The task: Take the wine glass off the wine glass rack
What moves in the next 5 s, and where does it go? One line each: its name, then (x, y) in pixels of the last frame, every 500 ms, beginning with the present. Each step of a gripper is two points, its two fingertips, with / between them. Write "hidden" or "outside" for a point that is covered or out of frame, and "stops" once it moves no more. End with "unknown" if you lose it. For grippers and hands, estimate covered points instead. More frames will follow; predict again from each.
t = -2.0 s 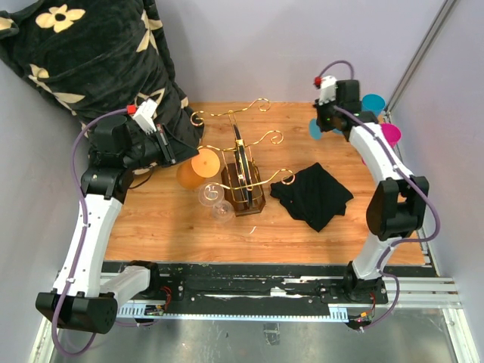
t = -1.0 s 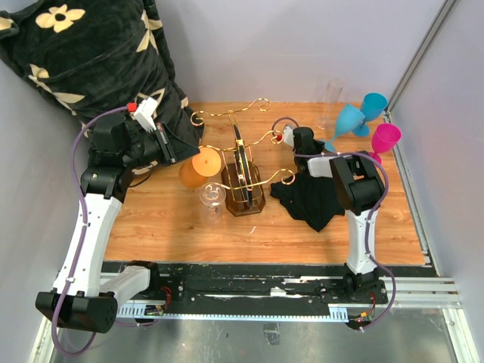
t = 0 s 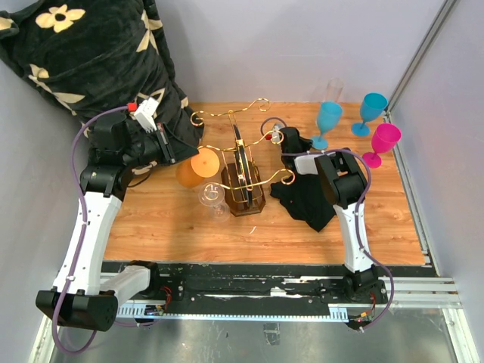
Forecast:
orange wine glass: (197, 169) (196, 170) (177, 176) (157, 182) (139, 198) (124, 229) hidden hidden (121, 191) (130, 198) (131, 200)
robot's left gripper: (197, 150)/(198, 150) (197, 151)/(197, 151) (198, 154)/(198, 154) (185, 157)/(185, 157) (156, 175)/(156, 175) (143, 204)/(144, 204) (137, 215)/(137, 215) (140, 214)/(141, 214) (141, 216)/(141, 216) (147, 197)/(150, 196) (126, 189)/(145, 177)
robot's right gripper: (309, 143)/(310, 142) (298, 150)/(306, 139) (281, 161)/(292, 148) (289, 143)/(306, 130) (297, 130)/(317, 118) (299, 124)/(323, 112) (301, 122)/(324, 111) stops

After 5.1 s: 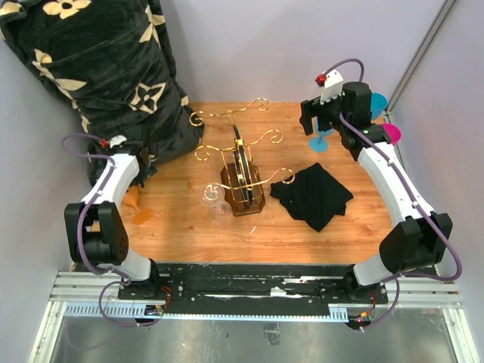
orange wine glass: (131, 200) (128, 200) (126, 201) (126, 199) (123, 195) (123, 185) (139, 170) (146, 168) (144, 172) (146, 177) (151, 179)
robot's left gripper: (122, 192)/(142, 178) (113, 204)/(131, 186) (114, 209)/(132, 192) (111, 204)/(128, 185) (111, 207)/(124, 191) (95, 176)/(108, 159) (120, 168)/(136, 157) (128, 165)/(146, 155) (131, 170)/(150, 161) (129, 174)/(152, 163) (132, 175)/(156, 162)
robot's right gripper: (301, 120)/(324, 109) (299, 121)/(322, 110) (298, 121)/(321, 110) (298, 121)/(321, 111) (298, 121)/(321, 111) (298, 121)/(320, 111) (295, 119)/(317, 110) (293, 120)/(315, 111) stops

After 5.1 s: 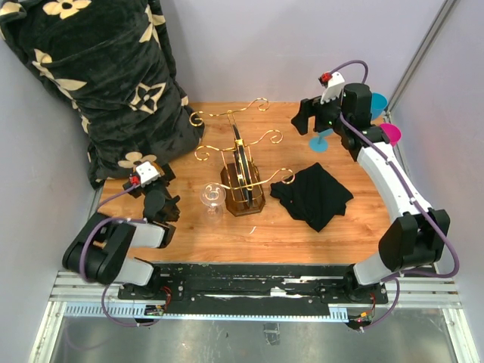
clear wine glass: (213, 203) (216, 203) (216, 203) (215, 203) (215, 203) (213, 203) (214, 202) (214, 197) (213, 190) (231, 198) (252, 213)
robot's left gripper: (132, 174)/(156, 160) (124, 162)/(147, 142) (121, 147)/(144, 126) (129, 151)/(153, 131) (131, 153)/(155, 133) (128, 154)/(152, 134) stops
robot's right gripper: (293, 120)/(315, 112) (303, 117)/(328, 109) (240, 180)/(255, 160) (228, 200)/(246, 181) (226, 187)/(239, 186) (215, 189)/(226, 190) (215, 193)/(217, 194) (212, 190)/(212, 190) (206, 183)/(207, 183) (222, 182)/(223, 182) (254, 210)/(255, 210)

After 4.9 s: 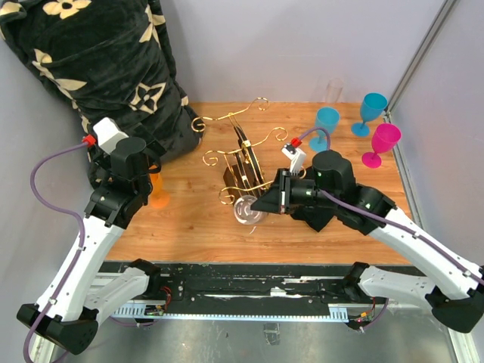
clear wine glass: (250, 209) (261, 227) (275, 185) (249, 143) (242, 141) (235, 140) (228, 137) (200, 140) (182, 168) (179, 173) hidden
robot's left gripper: (125, 155)/(151, 136) (140, 146)/(161, 135) (177, 116)/(200, 111) (214, 116)/(232, 118) (221, 112)/(237, 115) (227, 116)/(242, 117) (224, 115)/(239, 116) (193, 114)/(213, 118) (168, 150)/(189, 153) (162, 159)/(183, 157) (161, 153)/(182, 149)
robot's right gripper: (252, 206)/(252, 206) (261, 230)/(262, 229) (263, 219)/(263, 218) (244, 184)/(244, 184) (237, 177)/(237, 176) (232, 179)/(232, 178) (231, 182)/(232, 167) (255, 169)/(268, 141) (279, 149)/(299, 125) (288, 141)/(310, 119) (289, 141)/(310, 120)

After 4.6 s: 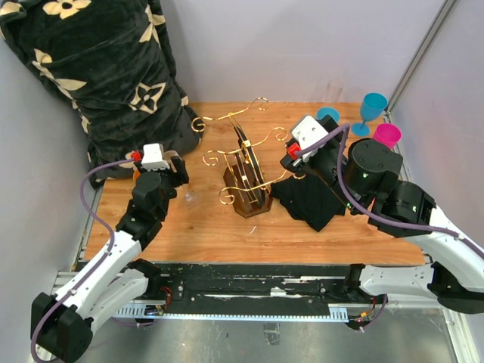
clear wine glass: (178, 175) hidden hidden hidden hidden hidden hidden hidden hidden hidden (188, 168)
robot's left gripper: (161, 161)/(182, 159) (162, 153)/(182, 148) (162, 154)/(182, 148) (162, 153)/(182, 148) (164, 153)/(183, 147) (161, 154)/(180, 148) (169, 154)/(188, 149) (168, 155)/(191, 148) (166, 156)/(192, 148) (147, 139)/(177, 128) unknown
robot's right gripper: (288, 141)/(310, 119) (291, 140)/(311, 120) (296, 142)/(317, 123) (296, 143)/(317, 124) (296, 143)/(317, 124) (296, 142)/(317, 123) (299, 142)/(320, 124) (300, 143)/(321, 124) (298, 142)/(320, 123) (308, 113)/(339, 104) unknown

